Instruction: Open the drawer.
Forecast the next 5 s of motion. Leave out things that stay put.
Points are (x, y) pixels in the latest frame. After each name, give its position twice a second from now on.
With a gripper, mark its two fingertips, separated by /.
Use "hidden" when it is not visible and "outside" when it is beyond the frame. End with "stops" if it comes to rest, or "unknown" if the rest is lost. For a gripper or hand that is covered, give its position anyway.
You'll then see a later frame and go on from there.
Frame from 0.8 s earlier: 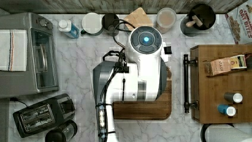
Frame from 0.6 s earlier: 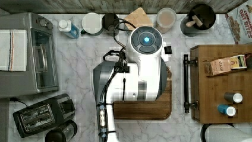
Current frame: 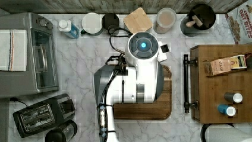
wooden drawer with black handle: (218, 84) (218, 84) (218, 84) (218, 84) (218, 84) (218, 84) (218, 84) (217, 84) (213, 84) (205, 84) (189, 84)
bag of potato chips: hidden hidden hidden hidden hidden hidden hidden hidden hidden (203, 78) (189, 78)
cream wrapped snack bar: hidden hidden hidden hidden hidden hidden hidden hidden hidden (203, 102) (189, 103)
gripper: (146, 70)/(128, 61) (159, 78)/(141, 75) (183, 72)/(164, 71) (197, 73)/(177, 72) (199, 74)/(180, 74) (195, 80)/(178, 80) (192, 83)/(175, 83) (189, 84)/(173, 82) (186, 84)/(170, 83) (177, 84)/(161, 83) (159, 84)/(144, 83)

